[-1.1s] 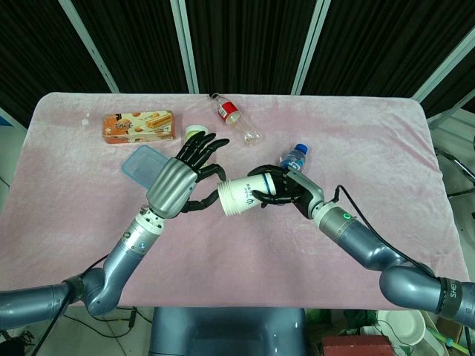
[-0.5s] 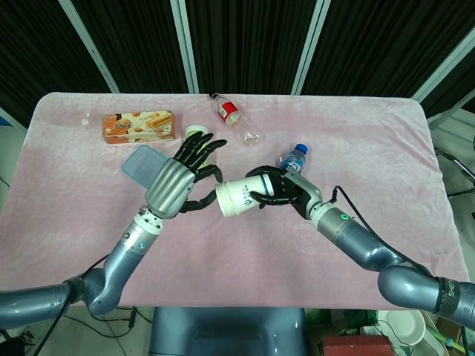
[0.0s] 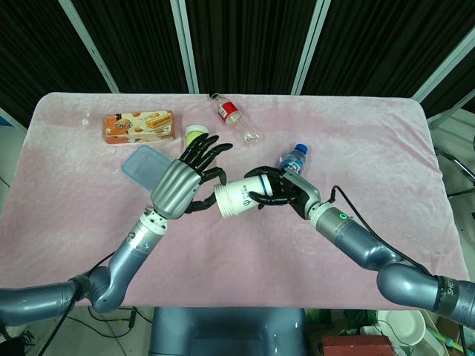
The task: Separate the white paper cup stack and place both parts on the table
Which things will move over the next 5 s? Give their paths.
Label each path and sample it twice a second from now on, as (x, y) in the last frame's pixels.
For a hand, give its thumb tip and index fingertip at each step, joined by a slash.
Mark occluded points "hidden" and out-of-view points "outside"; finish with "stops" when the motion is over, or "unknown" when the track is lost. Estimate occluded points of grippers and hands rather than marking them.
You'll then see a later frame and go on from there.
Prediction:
single white paper cup: (237, 197) (240, 197) (239, 197) (231, 195) (205, 192) (145, 202) (122, 217) (124, 220) stops
stack of white paper cups: (244, 194) (247, 194) (252, 194) (260, 191) (276, 189) (307, 196) (310, 220) (306, 234) (310, 237) stops
left robot hand: (218, 194)/(223, 185) (220, 194)/(226, 185) (219, 192)/(222, 185) (212, 189)/(216, 182) (187, 186)/(192, 178) (137, 193)/(141, 187) (118, 207)/(120, 202) (120, 210)/(122, 206) (123, 208)/(126, 204) (127, 209)/(133, 193) (107, 212)/(114, 185)
right robot hand: (249, 194)/(244, 177) (251, 194)/(247, 177) (255, 194)/(251, 177) (263, 191)/(259, 175) (280, 190)/(278, 173) (307, 204)/(304, 182) (310, 232)/(302, 210) (305, 244)/(295, 224) (308, 246)/(299, 227) (315, 250)/(300, 215) (356, 243)/(348, 197)

